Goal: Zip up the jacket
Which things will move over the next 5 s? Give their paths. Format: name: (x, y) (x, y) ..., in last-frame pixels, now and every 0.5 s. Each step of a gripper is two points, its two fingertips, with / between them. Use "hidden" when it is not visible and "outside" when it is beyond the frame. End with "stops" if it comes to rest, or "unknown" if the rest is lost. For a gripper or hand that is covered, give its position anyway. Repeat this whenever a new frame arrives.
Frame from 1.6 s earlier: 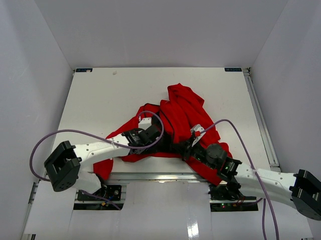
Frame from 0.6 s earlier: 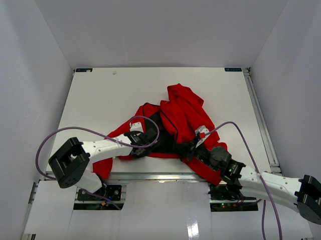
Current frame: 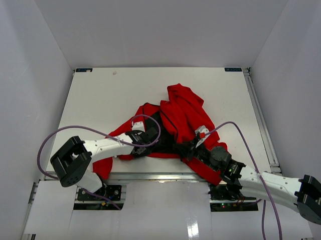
robot's left gripper: (139, 153)/(144, 152) (140, 152)/(145, 151) (141, 151)/(147, 151) (142, 151)/(142, 151) (136, 149)/(144, 148) (142, 150)/(151, 149) (143, 151)/(151, 150) (147, 150)/(148, 150) (144, 151)/(147, 151) (145, 151)/(145, 151) (144, 149)/(144, 149)

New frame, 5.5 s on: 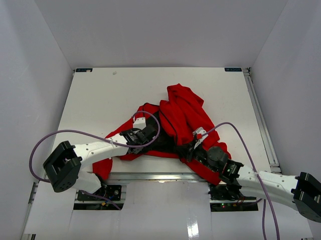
robot's left gripper: (144, 148)/(144, 148) (144, 148)/(144, 148) (147, 144)/(147, 144) (151, 138)/(151, 138) (148, 135)/(148, 135) (147, 130)/(147, 130) (148, 131)/(148, 131) stops
robot's right gripper: (176, 146)/(176, 146) (176, 146)/(176, 146) (171, 146)/(171, 146) (161, 146)/(161, 146) (158, 141)/(158, 141) (154, 141)/(154, 141) (155, 139)/(155, 139) (155, 138)/(155, 138) (155, 137)/(155, 137) (155, 134)/(155, 134) (155, 133)/(155, 133)

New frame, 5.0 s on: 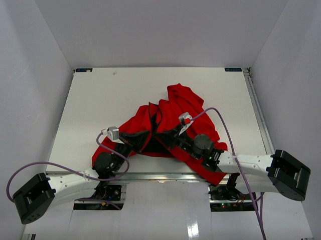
robot's left gripper: (149, 130)/(149, 130) (150, 131)/(150, 131) (150, 131)/(150, 131) (151, 132)/(151, 132) (150, 131)/(150, 131) (151, 132)/(151, 132) (153, 134)/(154, 135) (152, 135)/(154, 136) (155, 138)/(155, 138) (157, 144)/(157, 144) (159, 146)/(159, 146)
robot's right gripper: (155, 133)/(155, 133) (155, 132)/(155, 132) (156, 130)/(156, 130) (156, 130)/(156, 130) (156, 128)/(156, 128) (156, 129)/(156, 129) (155, 128)/(155, 128) (156, 132)/(156, 132) (158, 134)/(158, 134) (159, 138)/(159, 138) (161, 140)/(161, 140)

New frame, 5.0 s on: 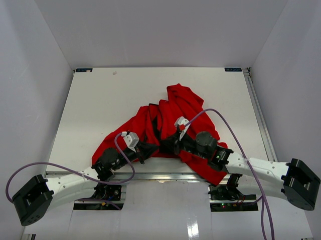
robot's right gripper: (161, 140)/(161, 140) (161, 139)/(161, 139) (160, 137)/(160, 137) (161, 137)/(161, 137) (162, 138)/(162, 138) (162, 141)/(162, 141) (162, 142)/(162, 142) (162, 140)/(162, 140) (161, 139)/(161, 139) (164, 144)/(169, 138) (167, 137)/(175, 127)

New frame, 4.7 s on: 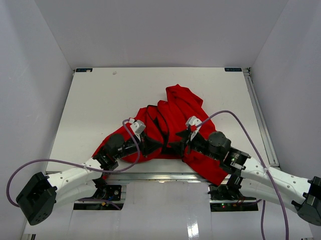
robot's right gripper: (168, 143)/(174, 134) (164, 150)/(169, 138) (160, 156)/(162, 148) (159, 155)/(160, 148) (159, 151)/(160, 146) (161, 145)/(161, 145) (161, 141)/(161, 141) (160, 141)/(160, 141) (158, 142)/(159, 140) (157, 142)/(157, 142) (156, 135)/(156, 135)

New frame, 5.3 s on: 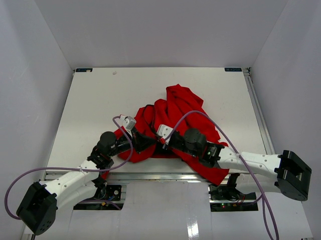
red jacket: (172, 136) (173, 136) (173, 136) (173, 135) (175, 134) (177, 131) (176, 133) (175, 133) (176, 134) (176, 137) (177, 141)
robot's left gripper: (157, 141)/(157, 141) (157, 143)/(157, 143) (155, 144)/(155, 144) (151, 146)/(151, 146) (145, 143)/(145, 143) (138, 139)/(138, 139) (137, 143)/(137, 143) (140, 145)/(143, 146) (138, 142)/(142, 142) (138, 133)/(144, 134) (151, 142)/(158, 144)
robot's right gripper: (155, 133)/(155, 133) (159, 122)/(159, 122) (158, 122)/(158, 122) (163, 111)/(163, 111) (164, 100)/(164, 100) (166, 88)/(166, 88) (189, 60)/(189, 60) (156, 95)/(160, 90) (155, 111)/(162, 108) (166, 124)/(171, 122) (167, 123)/(173, 121)

